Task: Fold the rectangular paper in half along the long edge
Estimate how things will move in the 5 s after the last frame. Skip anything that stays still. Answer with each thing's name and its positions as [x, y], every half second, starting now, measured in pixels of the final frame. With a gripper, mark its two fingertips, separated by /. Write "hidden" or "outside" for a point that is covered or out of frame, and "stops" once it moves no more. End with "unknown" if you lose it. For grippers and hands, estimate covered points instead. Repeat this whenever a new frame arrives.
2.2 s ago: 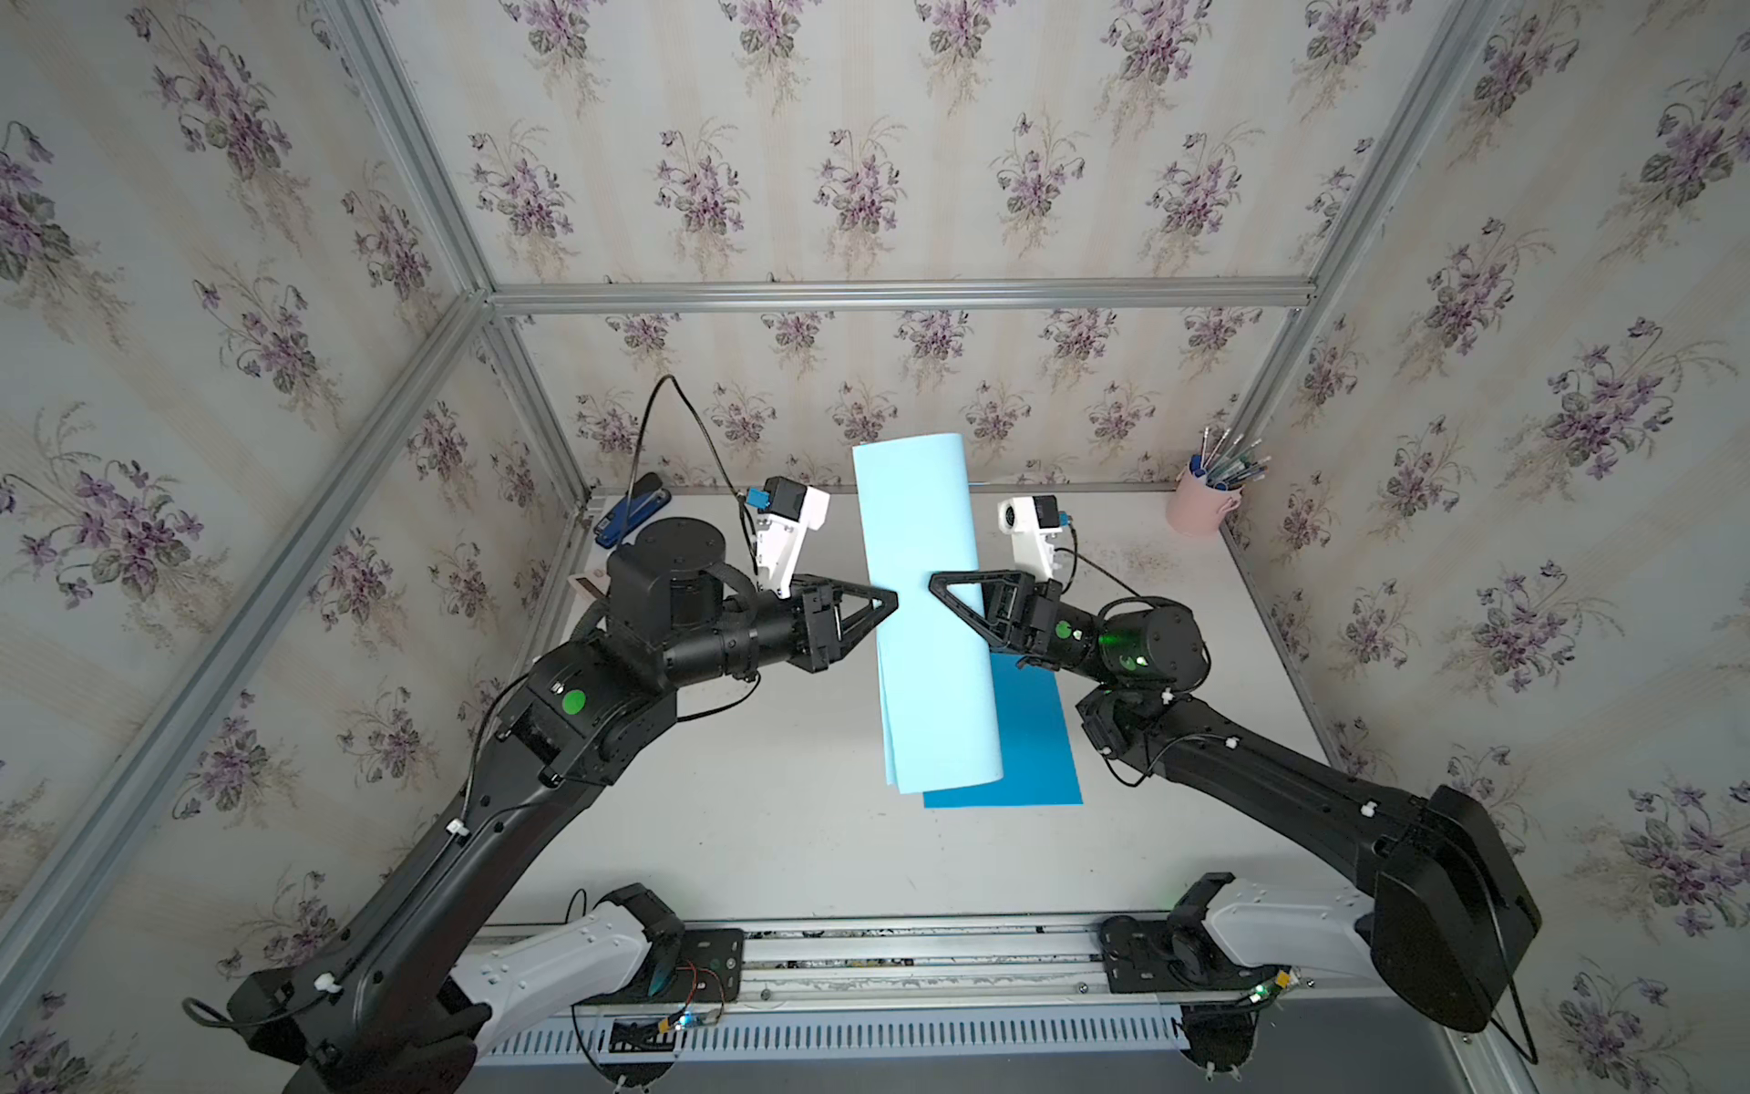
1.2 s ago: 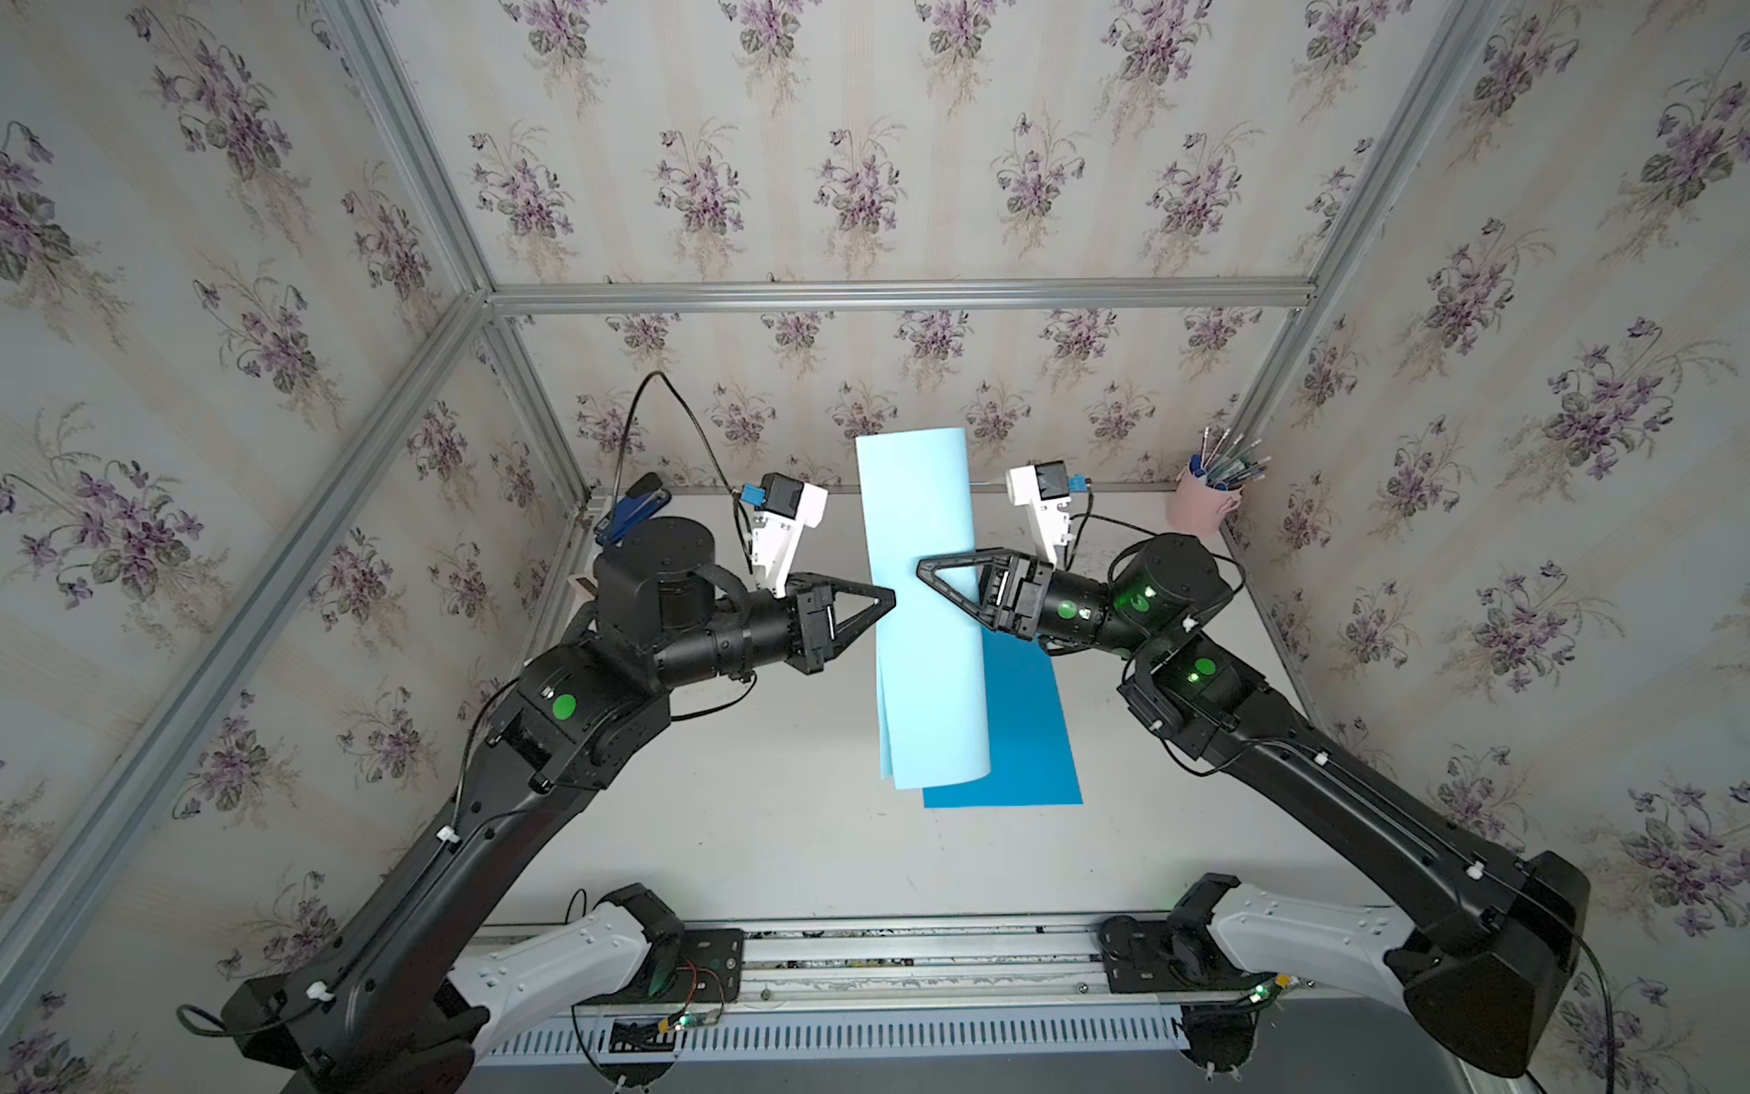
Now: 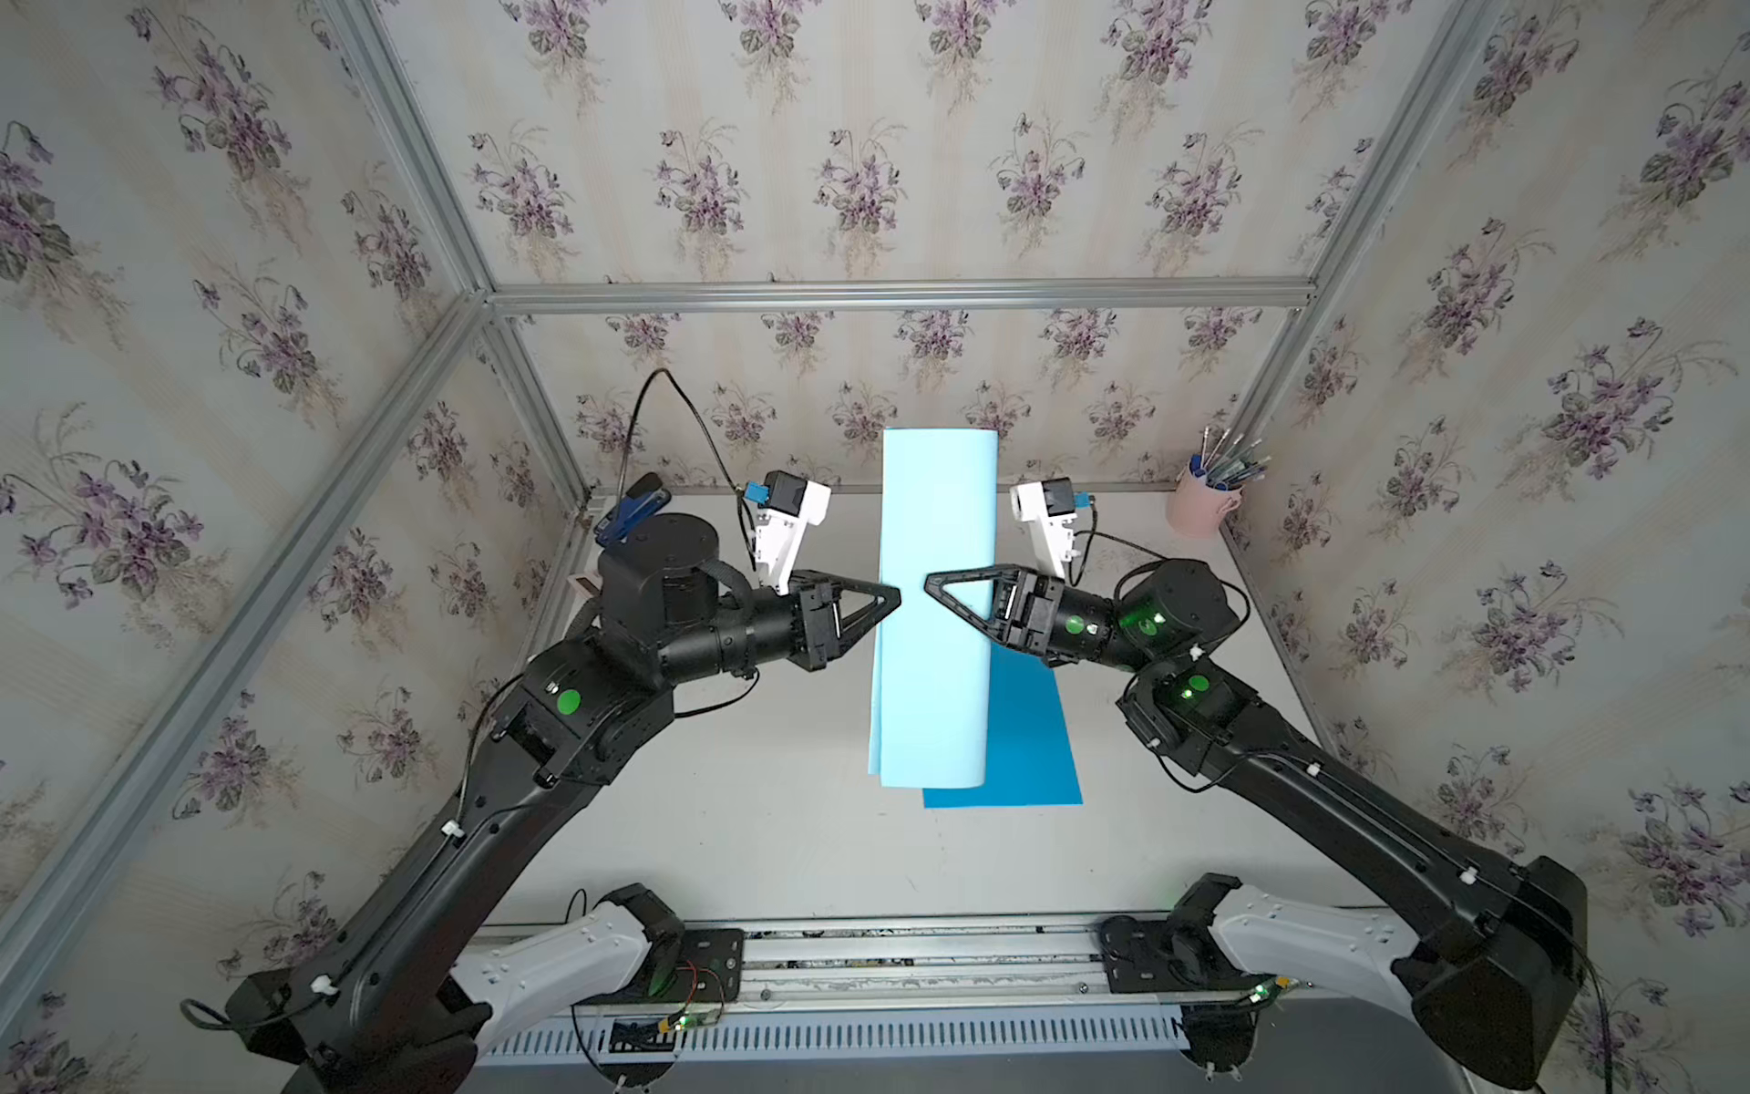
robot's right gripper: [928, 581]/[924, 579] [929, 575]/[926, 574] [932, 569]/[930, 568] [931, 567]/[929, 566] [931, 566]/[930, 565] [947, 529]/[950, 522] stops

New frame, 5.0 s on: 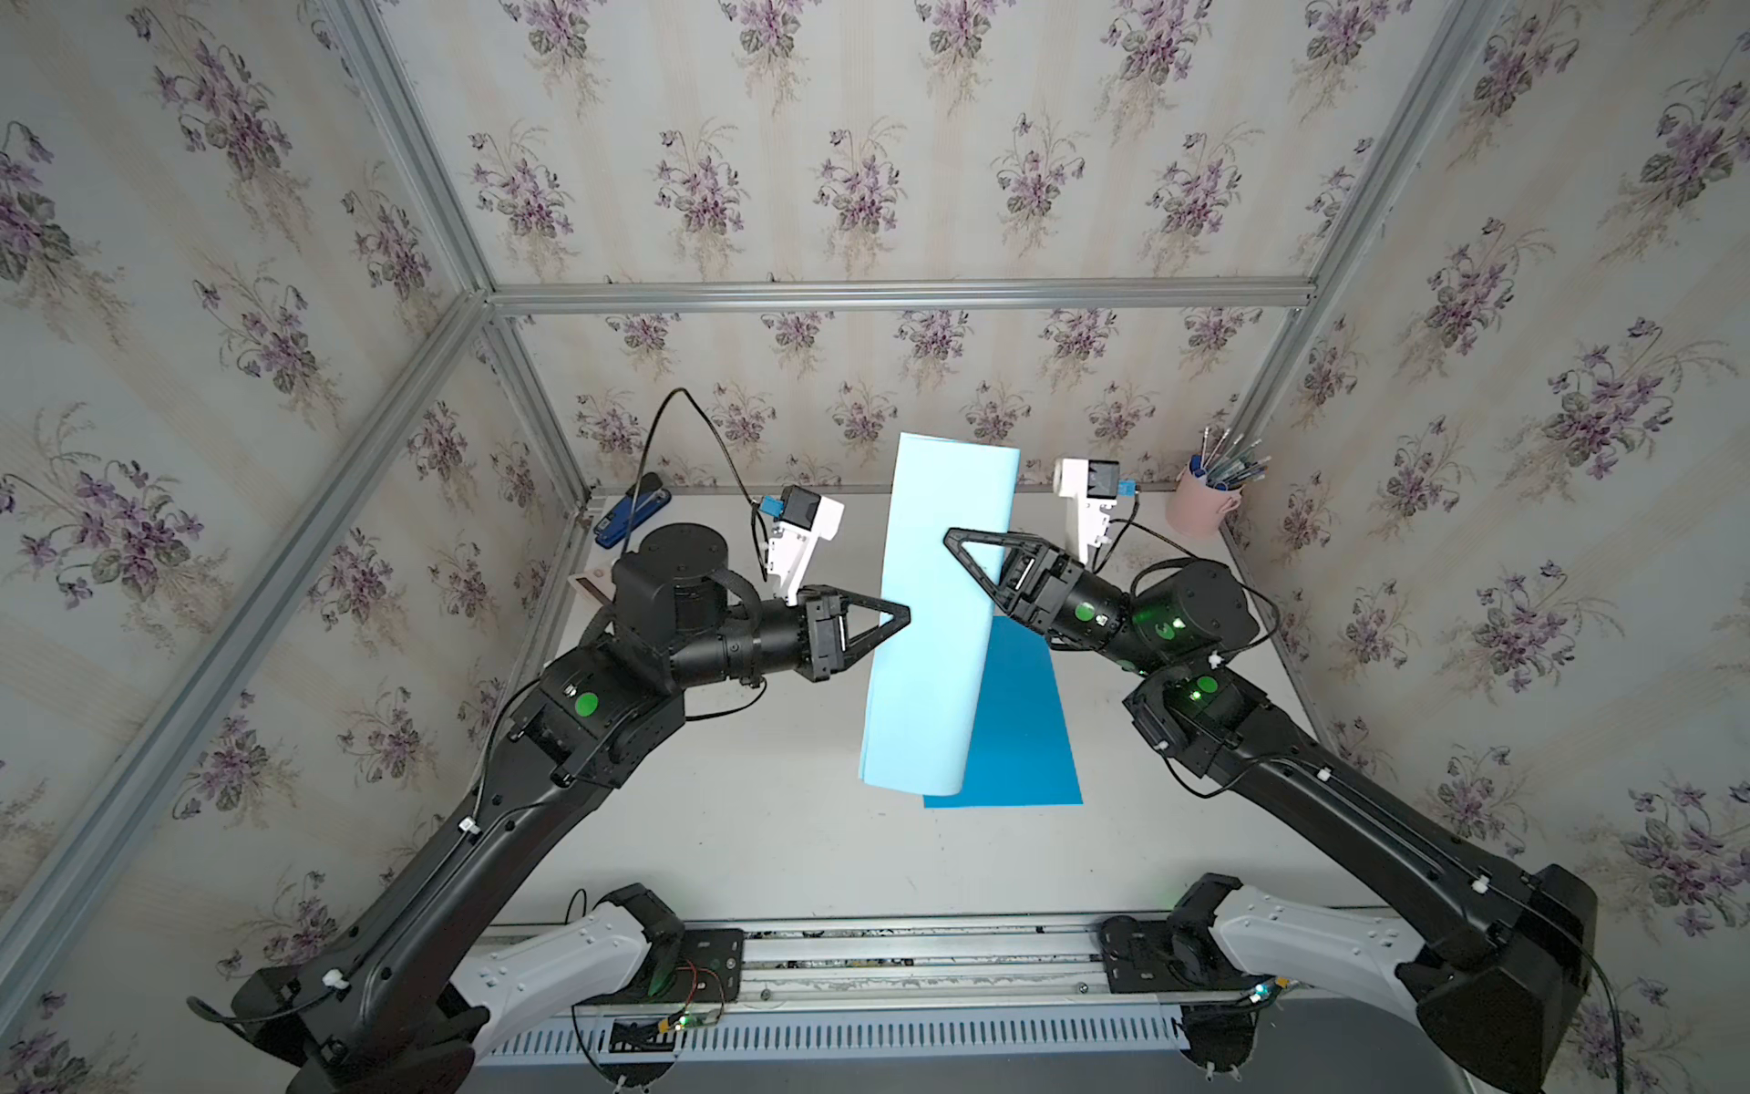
robot's right gripper: [949, 534]/[948, 532] [951, 533]/[949, 530] [960, 539]/[956, 532] [968, 570]/[957, 561] [977, 583]/[961, 575] [977, 583]/[961, 576] [977, 576]/[965, 571] [973, 577]/[963, 571] [976, 587]/[963, 573] [967, 533]/[968, 519] [978, 510]/[979, 500]

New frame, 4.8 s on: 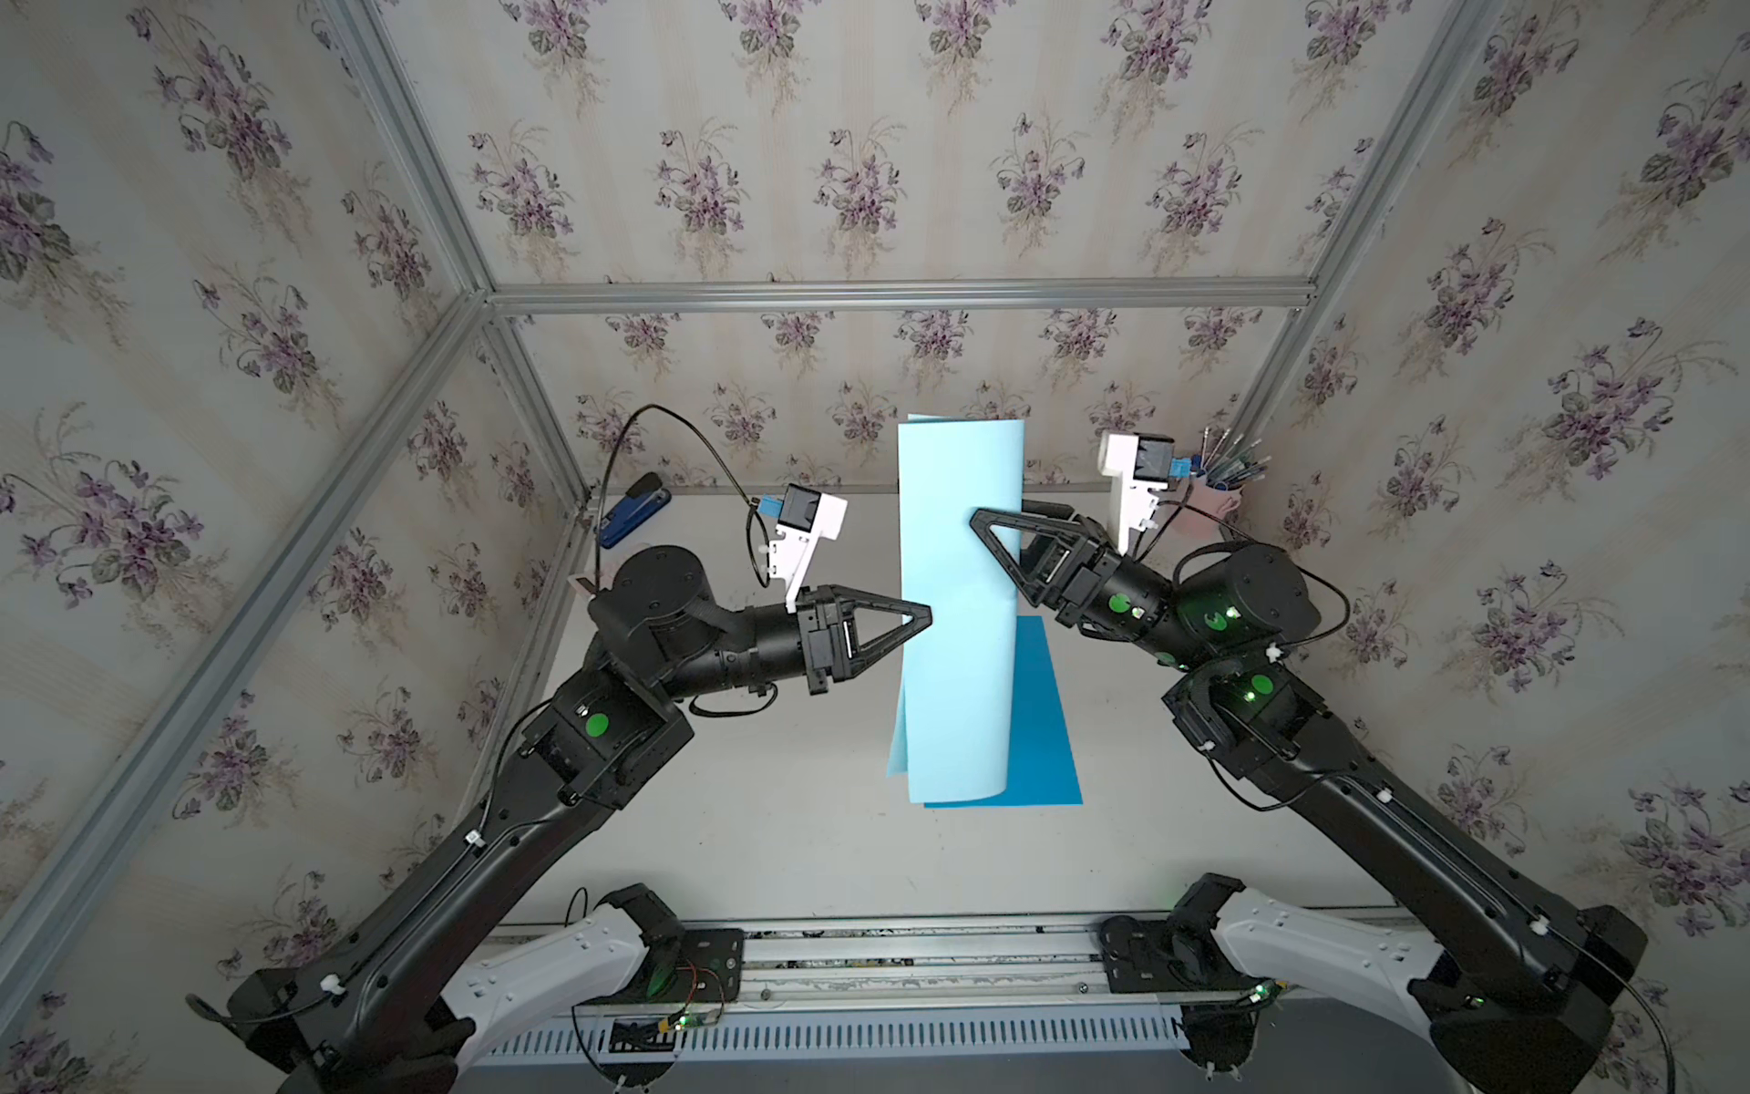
robot's left gripper: [928, 614]/[929, 614] [928, 615]/[930, 617] [927, 614]/[928, 614] [911, 590]/[911, 591] [916, 571]/[916, 571] [915, 563]/[920, 568] [917, 564]/[922, 568] [927, 574]/[928, 574] [929, 584]/[929, 584] [930, 589]/[930, 589] [929, 599]/[929, 599]
robot's right gripper: [976, 515]/[977, 502] [974, 510]/[975, 501] [973, 528]/[970, 514] [981, 606]/[960, 581] [1000, 629]/[979, 610] [989, 626]/[977, 614] [985, 625]/[979, 616] [993, 608]/[984, 583] [991, 585]/[991, 579] [994, 588]/[994, 586] [984, 553]/[985, 552]

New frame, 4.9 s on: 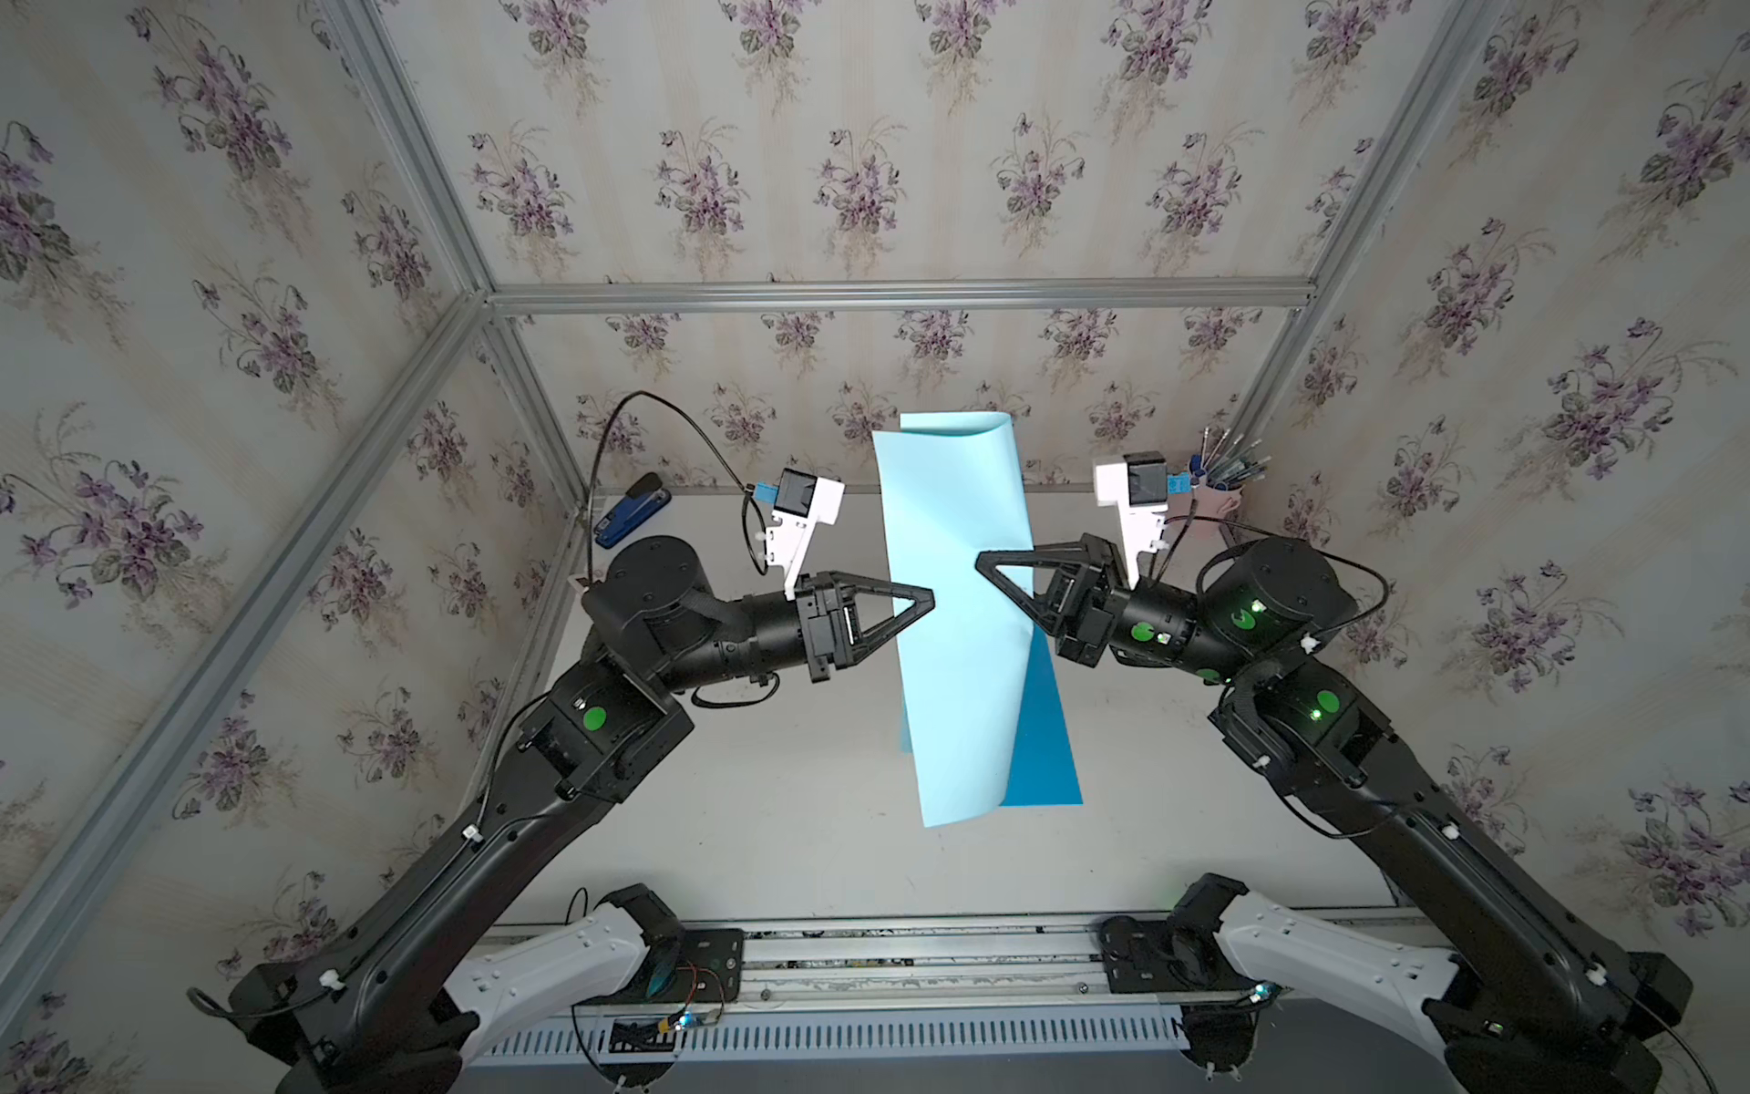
light blue paper: [965, 610] [965, 618] [965, 623] [967, 626] [972, 609] [975, 573] [985, 562] [995, 566] [988, 565] [984, 571] [982, 583]
robot's left gripper: [930, 598]/[931, 598] [931, 604]/[931, 605] [934, 611]/[934, 611] [941, 617]/[941, 617] [935, 591]/[935, 591] [943, 555]/[943, 555] [951, 539]/[951, 539] [956, 544]/[956, 544] [951, 541]/[951, 541] [947, 557]/[947, 557] [944, 561]/[945, 562]
robot's right gripper: [981, 557]/[981, 556] [994, 523]/[994, 521] [1003, 479]/[1007, 468] [1020, 444]/[1020, 442] [1034, 518]/[1031, 484] [1028, 610]/[1024, 597] [1049, 635]/[1026, 614] [1054, 625]/[1054, 625] [1056, 647]/[1031, 620] [1030, 600]/[1025, 583] [1025, 615]/[1025, 614]

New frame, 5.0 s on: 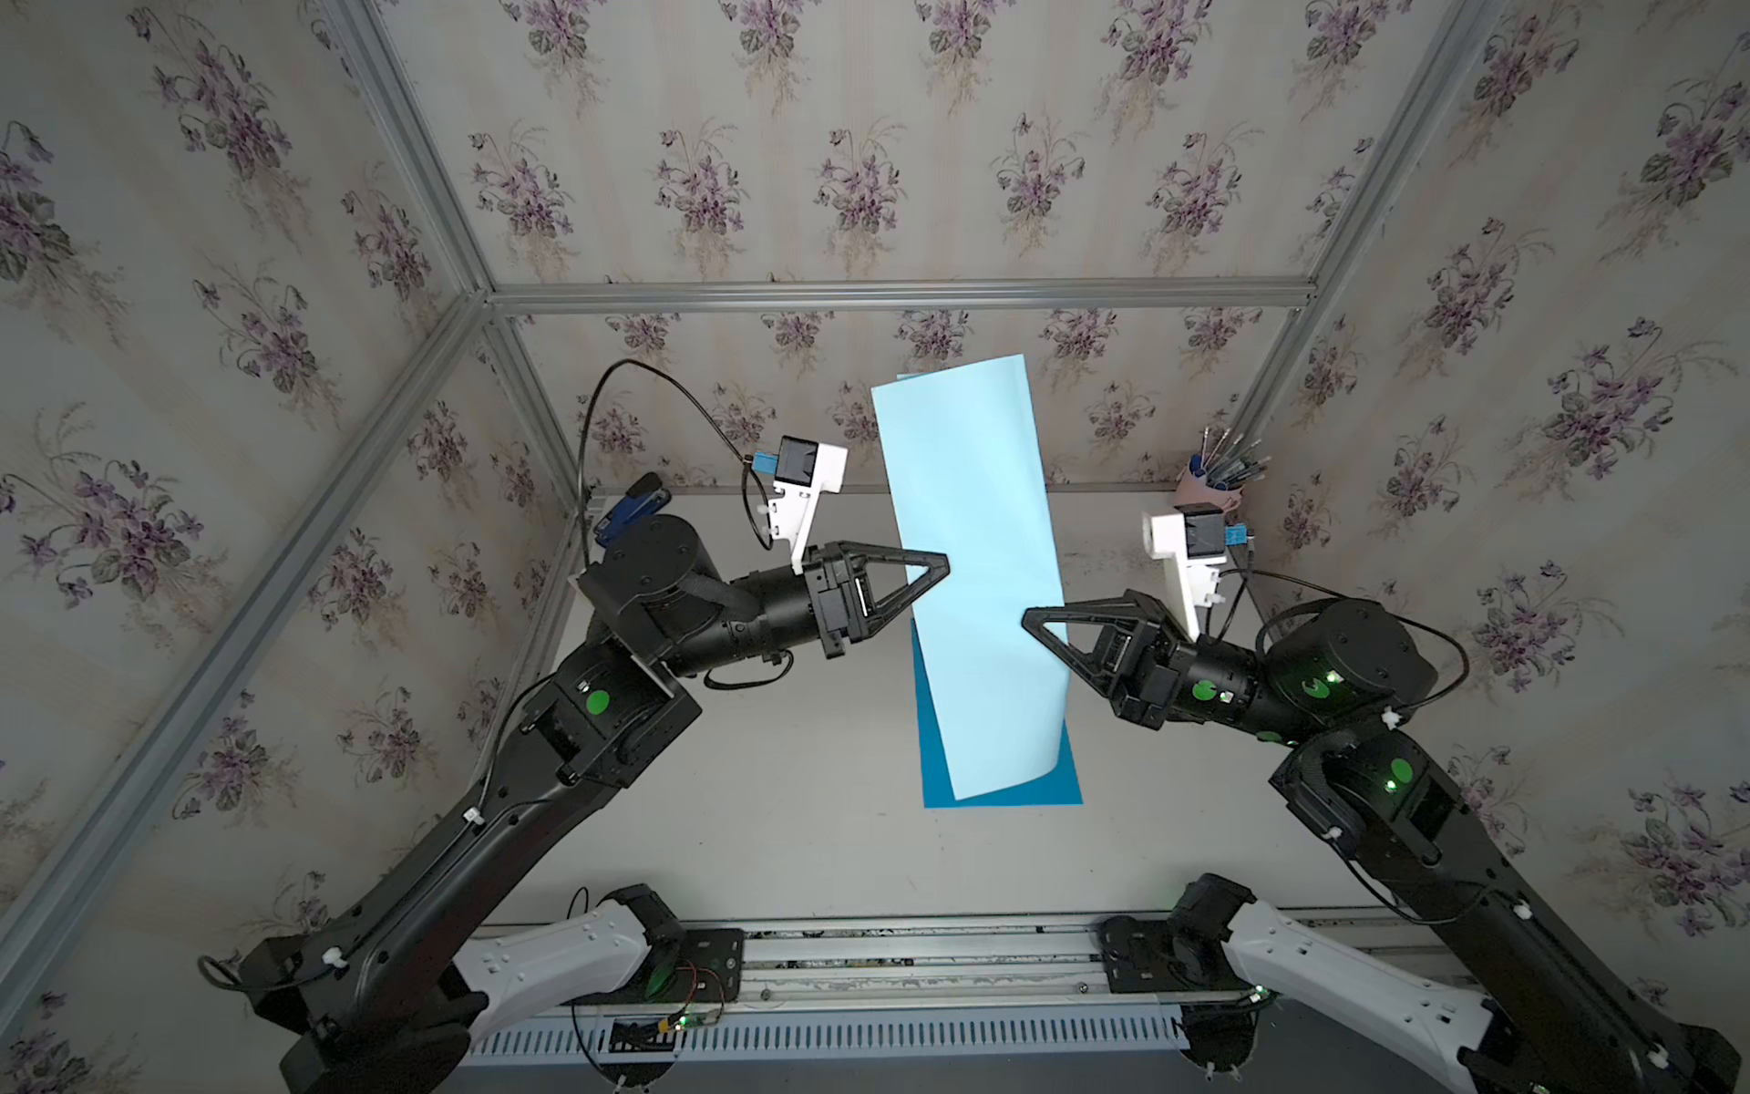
light blue paper: [982, 583] [973, 575] [971, 569] [966, 563] [938, 583] [853, 686] stops
robot's left gripper: [944, 561]/[945, 562] [936, 559]/[936, 560] [936, 553]/[936, 553] [935, 549]/[935, 549] [892, 545]/[892, 545] [839, 684]/[840, 684] [809, 677]/[835, 668] [811, 656]/[836, 654] [914, 689]/[942, 685] stops
robot's right gripper: [1025, 615]/[1025, 614] [1004, 646]/[1003, 643] [1008, 686]/[1008, 685] [1016, 715]/[1011, 705] [1011, 674]/[1019, 651] [985, 627]/[1022, 622] [1000, 636]/[1046, 635] [1064, 642]/[1119, 655] [1048, 690]/[1100, 703] [1038, 696]/[1087, 709] [1036, 693]/[1083, 706]

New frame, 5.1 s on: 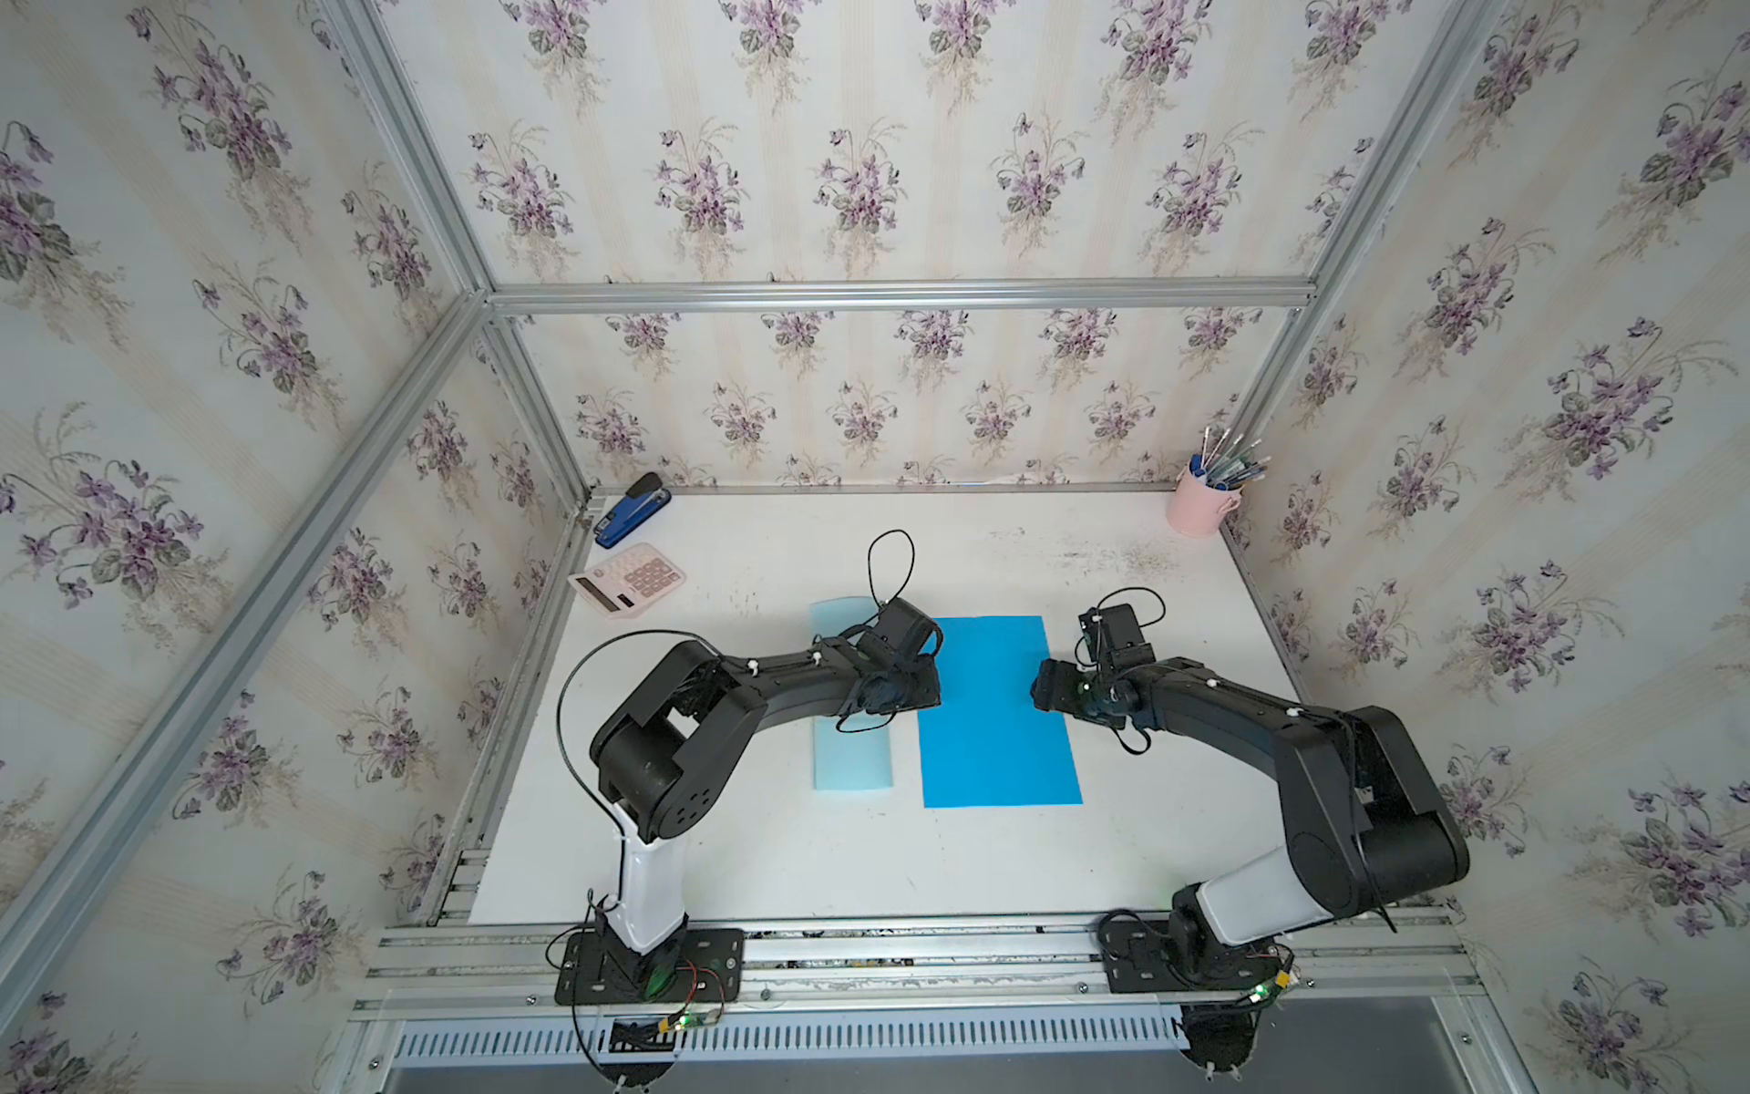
robot's left gripper: [911, 695]/[938, 690] [907, 701]/[934, 696] [934, 702]/[945, 699] [932, 705]/[944, 703] [927, 708]/[938, 706] [925, 707]/[934, 706] [932, 707]/[941, 706] [947, 706]/[953, 706] [957, 709]/[962, 709] stops
robot's right gripper: [1034, 691]/[1081, 704] [1022, 697]/[1067, 712] [1013, 696]/[1054, 712] [1008, 696]/[1046, 714] [1002, 695]/[1036, 715] [996, 695]/[1023, 717] [992, 697]/[1018, 717] [986, 706]/[1014, 722] [978, 713]/[1005, 725] stops

